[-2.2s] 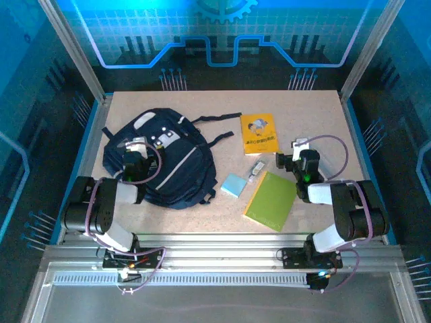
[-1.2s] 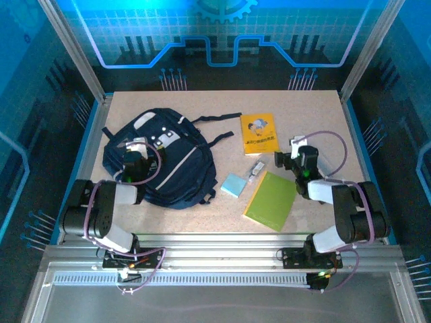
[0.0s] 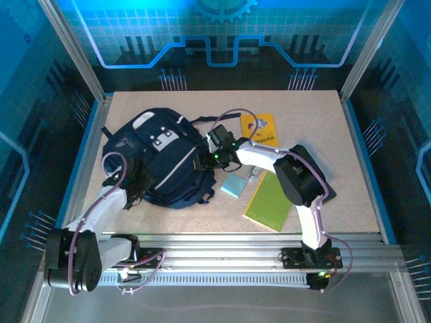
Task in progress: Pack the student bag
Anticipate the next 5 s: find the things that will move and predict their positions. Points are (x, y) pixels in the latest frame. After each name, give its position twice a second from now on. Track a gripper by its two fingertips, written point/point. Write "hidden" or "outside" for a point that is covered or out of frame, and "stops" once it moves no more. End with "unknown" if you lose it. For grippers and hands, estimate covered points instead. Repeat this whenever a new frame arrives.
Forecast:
navy blue backpack: (160, 157) (175, 148) (203, 144) (210, 145) (208, 145) (208, 145) (207, 137) (205, 129) (203, 127) stops
robot's left gripper: (130, 199)/(147, 181) (147, 185)/(163, 169) (169, 152)/(185, 140) (174, 118)/(191, 108) (173, 153)/(193, 143) (173, 174)/(192, 162) (169, 150)/(187, 139) (170, 132)/(190, 125) (193, 143)/(213, 141) (210, 158)/(225, 158) (211, 141)/(221, 141)
robot's right gripper: (197, 166)/(210, 164) (215, 145)/(216, 144) (234, 153)/(234, 153) (201, 174)/(214, 173) (238, 147)/(254, 149) (243, 145)/(254, 150) (243, 144)/(243, 144) (235, 139)/(236, 139) (229, 131)/(230, 132) (229, 127)/(229, 128) (228, 127)/(228, 128)

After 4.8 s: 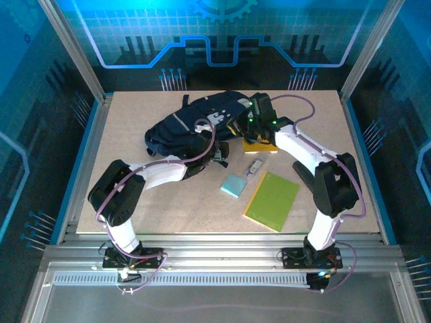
navy blue backpack: (201, 125) (202, 125) (204, 126) (207, 127) (211, 129) (216, 131) (216, 132) (214, 132) (214, 129) (210, 133) (212, 132)
robot's left gripper: (208, 146)/(224, 146) (216, 141)/(216, 141) (211, 154)/(211, 155) (198, 163)/(198, 163) (213, 171)/(214, 171) (234, 164)/(234, 164) (233, 167)/(233, 167) (215, 169)/(216, 169) (196, 166)/(197, 166) (221, 173)/(221, 173) (243, 168)/(243, 168)
robot's right gripper: (228, 126)/(229, 127) (230, 129)/(230, 130) (240, 128)/(241, 129) (253, 125)/(254, 126) (249, 111)/(258, 121) (254, 132)/(266, 146) (236, 150)/(236, 150) (237, 145)/(237, 146) (240, 138)/(241, 139) (242, 128)/(252, 135) (252, 138)/(266, 148)

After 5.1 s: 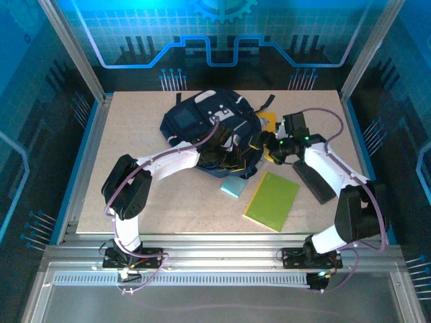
navy blue backpack: (213, 132) (209, 131) (207, 131) (206, 132) (207, 132) (207, 131) (209, 128) (205, 125) (205, 127) (197, 127) (193, 127)
robot's left gripper: (243, 168)/(243, 168) (237, 173)/(238, 173) (222, 172)/(222, 172) (219, 177)/(219, 177) (196, 175)/(196, 175) (183, 172)/(183, 172) (174, 156)/(174, 156) (168, 155)/(168, 156) (152, 155)/(172, 151) (159, 143)/(179, 132) (204, 140)/(222, 131)
robot's right gripper: (251, 144)/(264, 155) (245, 157)/(245, 158) (241, 154)/(241, 154) (237, 161)/(237, 161) (243, 155)/(243, 155) (247, 151)/(247, 151) (245, 150)/(245, 150) (244, 146)/(245, 146) (238, 147)/(238, 147) (200, 155)/(204, 157) (239, 135)/(252, 139)

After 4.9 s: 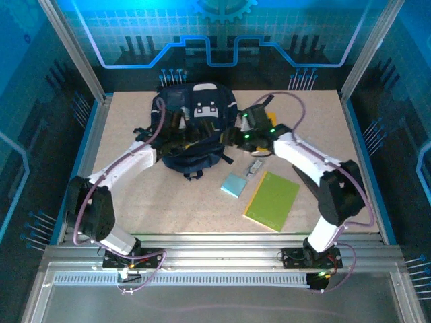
yellow book: (260, 133) (260, 133) (260, 133) (257, 130) (256, 129) (256, 127) (256, 127) (258, 129) (259, 132) (259, 137) (259, 141)
robot's left gripper: (193, 139)/(211, 130) (243, 140)/(261, 134) (244, 144)/(259, 140) (240, 142)/(254, 138) (240, 142)/(254, 138) (240, 142)/(254, 137) (240, 142)/(255, 137) (233, 140)/(248, 131) (241, 137)/(250, 124) (242, 141)/(249, 130) (250, 145)/(252, 143)
robot's right gripper: (224, 141)/(236, 144) (272, 137)/(285, 140) (268, 138)/(278, 141) (265, 135)/(271, 138) (265, 132)/(270, 134) (259, 129)/(265, 132) (263, 131)/(264, 131) (262, 125)/(262, 125) (259, 120)/(259, 120) (265, 144)/(265, 144) (271, 152)/(271, 152)

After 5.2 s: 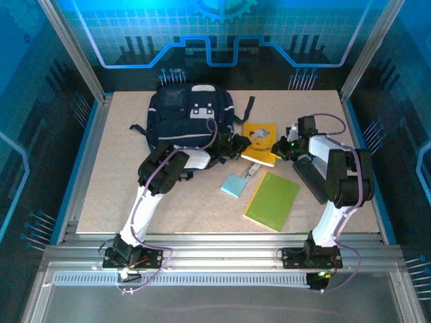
yellow book: (259, 143) (261, 122) (252, 118) (237, 124) (235, 123) (236, 125) (247, 129) (260, 138) (272, 147) stops
robot's left gripper: (250, 146)/(251, 144) (259, 131)/(260, 129) (243, 120)/(244, 119) (233, 129)/(233, 127) (231, 126)/(232, 125) (227, 132)/(227, 130) (211, 129)/(218, 118) (209, 122)/(226, 122) (204, 139)/(218, 144) (198, 137)/(214, 142) (192, 142)/(208, 147)
robot's right gripper: (271, 152)/(273, 154) (262, 137)/(278, 149) (245, 139)/(256, 155) (237, 132)/(245, 149) (237, 130)/(241, 149) (238, 133)/(239, 137) (251, 133)/(252, 135) (272, 145)/(273, 147) (279, 150)/(281, 152) stops

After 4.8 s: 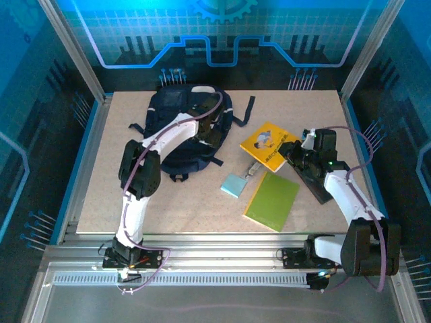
navy blue backpack: (188, 129) (187, 128) (190, 126) (203, 124) (206, 123) (208, 123) (204, 123) (200, 124) (198, 124) (196, 125) (194, 125)
yellow book: (270, 147) (270, 146) (268, 144) (254, 142) (230, 136) (210, 131) hidden hidden hidden hidden hidden
robot's left gripper: (196, 137)/(211, 142) (193, 144)/(206, 148) (201, 140)/(202, 140) (219, 116)/(220, 116) (223, 113)/(224, 113) (223, 111)/(224, 110) (217, 108)/(217, 108) (212, 112)/(213, 111) (193, 126)/(204, 122) (228, 161)/(240, 161) (245, 196)/(252, 197)
robot's right gripper: (278, 149)/(279, 151) (278, 148)/(280, 150) (277, 148)/(279, 149) (266, 147)/(268, 148) (234, 140)/(236, 141) (218, 126)/(220, 127) (211, 121)/(218, 128) (234, 129)/(246, 139) (271, 171)/(289, 180) (280, 195)/(297, 205) (280, 193)/(288, 199)

